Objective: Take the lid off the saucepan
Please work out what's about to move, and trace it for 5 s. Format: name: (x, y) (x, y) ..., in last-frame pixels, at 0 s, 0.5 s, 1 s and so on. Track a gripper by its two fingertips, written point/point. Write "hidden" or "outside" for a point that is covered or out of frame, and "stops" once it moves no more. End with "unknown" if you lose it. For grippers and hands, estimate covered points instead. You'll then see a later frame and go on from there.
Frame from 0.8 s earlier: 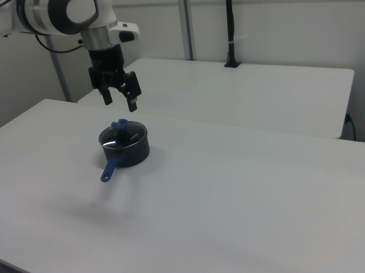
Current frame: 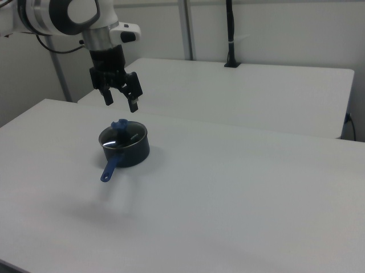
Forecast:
glass lid with blue knob: (123, 134) (123, 134) (123, 134) (123, 134) (123, 134) (123, 134) (124, 135) (124, 134) (127, 128) (149, 129) (164, 154)
gripper: (134, 110)/(112, 104) (135, 108)/(115, 99) (122, 117)/(110, 105) (125, 120)/(112, 108) (122, 129)/(109, 119) (127, 130)/(115, 121) (127, 130)/(118, 124) (127, 130)/(118, 124) (126, 119)/(118, 114) (152, 118)/(142, 113) (168, 151)/(156, 145)

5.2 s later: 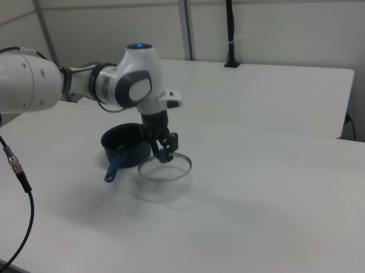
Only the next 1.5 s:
glass lid with blue knob: (165, 166) (172, 184) (176, 195) (176, 195)
gripper: (170, 160)/(158, 155) (178, 183)/(165, 177) (182, 195)/(162, 186) (167, 154)/(146, 145)

